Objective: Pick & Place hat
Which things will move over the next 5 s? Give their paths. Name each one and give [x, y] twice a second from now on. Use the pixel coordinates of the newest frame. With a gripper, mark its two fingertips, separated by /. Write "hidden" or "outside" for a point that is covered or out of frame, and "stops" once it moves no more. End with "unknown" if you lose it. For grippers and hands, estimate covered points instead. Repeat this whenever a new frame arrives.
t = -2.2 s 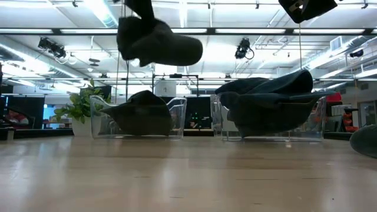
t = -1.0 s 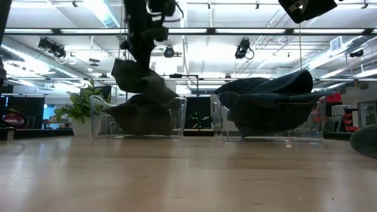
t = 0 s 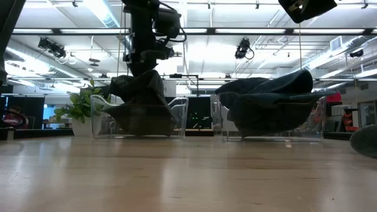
dark baseball cap: [370, 141] [370, 141] [370, 141] [370, 141] [368, 124] [340, 75] [233, 18] [192, 34] [176, 53] [159, 71] [153, 79]
robot's left gripper: [141, 86]/[145, 87] [150, 52]/[154, 51] [154, 27]/[158, 24] [155, 23]/[159, 20] [155, 23]/[159, 20] [155, 24]/[159, 20] [155, 21]/[159, 18] [148, 2]/outside outside stops
robot's right gripper: outside/[308, 15] outside/[343, 36] outside outside outside [344, 40]/[342, 41] outside [195, 22]/[195, 22] [164, 44]/[164, 44] [156, 83]/[156, 83] [156, 83]/[158, 84]

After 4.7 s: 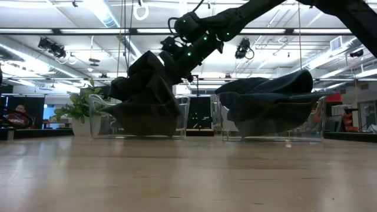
dark baseball cap: [153, 78] [154, 79] [154, 79] [154, 81] [148, 88] stops
robot's left gripper: outside outside [132, 4]/[136, 2] [157, 48]/[158, 47] [127, 104]/[127, 104] [128, 101]/[128, 101] [130, 28]/[130, 28] [100, 6]/[100, 6] [101, 27]/[101, 26] [103, 43]/[103, 43] [96, 34]/[96, 33]
robot's right gripper: [157, 85]/[157, 85] [157, 69]/[160, 70] [200, 18]/[202, 20] [236, 11]/[236, 11] [240, 31]/[240, 31] [236, 29]/[236, 29] [253, 16]/[253, 16] outside [289, 21]/[289, 21] [295, 40]/[294, 40] [304, 28]/[304, 28]

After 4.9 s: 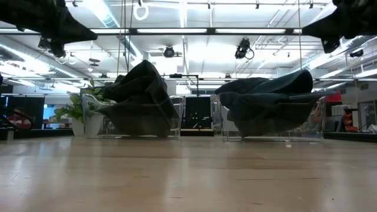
robot's left gripper: [98, 36]/[98, 36] [100, 20]/[100, 19] [102, 35]/[102, 35] [102, 35]/[102, 35] [103, 48]/[102, 48] stops
robot's right gripper: [302, 31]/[302, 31] [300, 30]/[299, 30] [296, 35]/[296, 35] [294, 48]/[294, 48] [296, 52]/[296, 52] stops

